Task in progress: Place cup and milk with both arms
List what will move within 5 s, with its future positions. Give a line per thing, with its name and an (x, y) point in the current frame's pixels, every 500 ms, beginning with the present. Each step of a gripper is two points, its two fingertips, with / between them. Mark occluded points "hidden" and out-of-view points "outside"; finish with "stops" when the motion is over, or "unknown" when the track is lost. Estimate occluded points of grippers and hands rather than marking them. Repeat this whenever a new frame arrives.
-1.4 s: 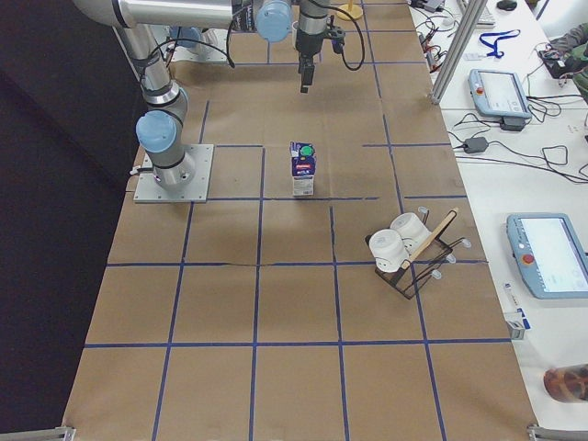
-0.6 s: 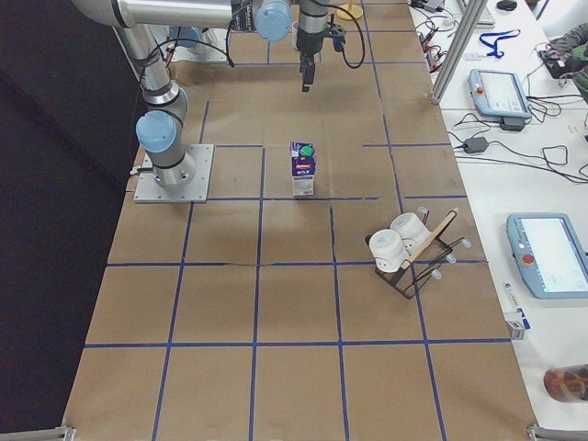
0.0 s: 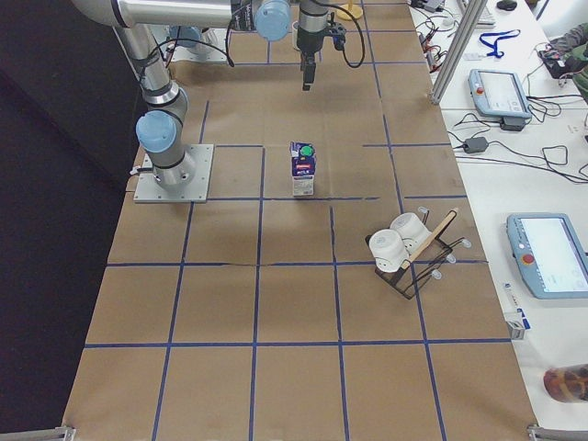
robot's left gripper: outside outside outside outside/(305, 6) (307, 9)/(306, 20) (304, 15)/(303, 26) (303, 17)/(302, 28) (301, 24)/(301, 32) (304, 27)/(304, 27) (311, 23)/(311, 23) (327, 26)/(327, 26)

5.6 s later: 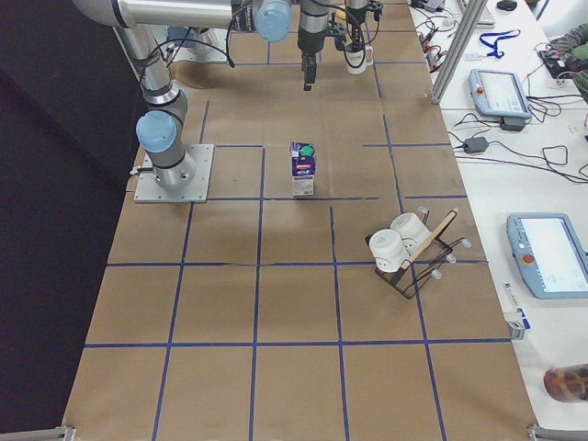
white mug: (357, 59) (361, 70) (362, 75) (362, 79) stops
robot's left gripper: (355, 49)/(355, 49) (360, 62)/(360, 62) (359, 67)/(359, 68) (358, 71)/(358, 71) (358, 65)/(358, 73) (351, 33)/(351, 45) outside/(320, 6) outside stops
robot's right gripper: (305, 72)/(307, 90) (305, 72)/(307, 90) (305, 72)/(307, 90) (305, 72)/(307, 90) (307, 74)/(309, 92) (311, 90)/(314, 110) (308, 115)/(313, 137) (301, 129)/(304, 151) (301, 136)/(303, 158) (302, 144)/(303, 165) (301, 147)/(303, 167)

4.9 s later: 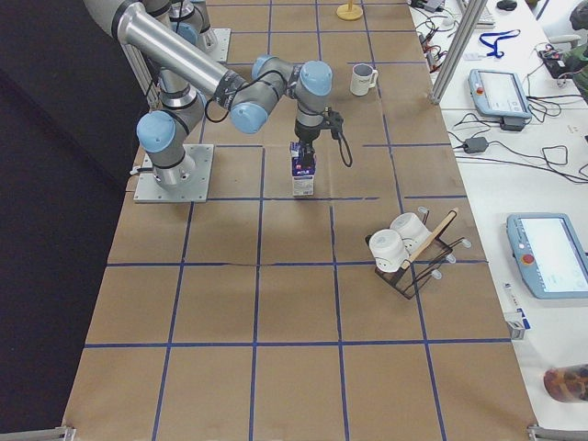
blue and white milk carton: (303, 169) (309, 163) (316, 157) (330, 140) (354, 110) (360, 97) (362, 88) stops
robot's right gripper: (301, 146)/(303, 168) (302, 152)/(303, 165) (310, 144)/(311, 158) (327, 124)/(330, 138) (357, 91)/(359, 103) (364, 69)/(366, 79) (365, 65)/(366, 75) (367, 64)/(368, 75) (371, 57)/(371, 74) (360, 44)/(361, 61) (330, 55)/(331, 74)

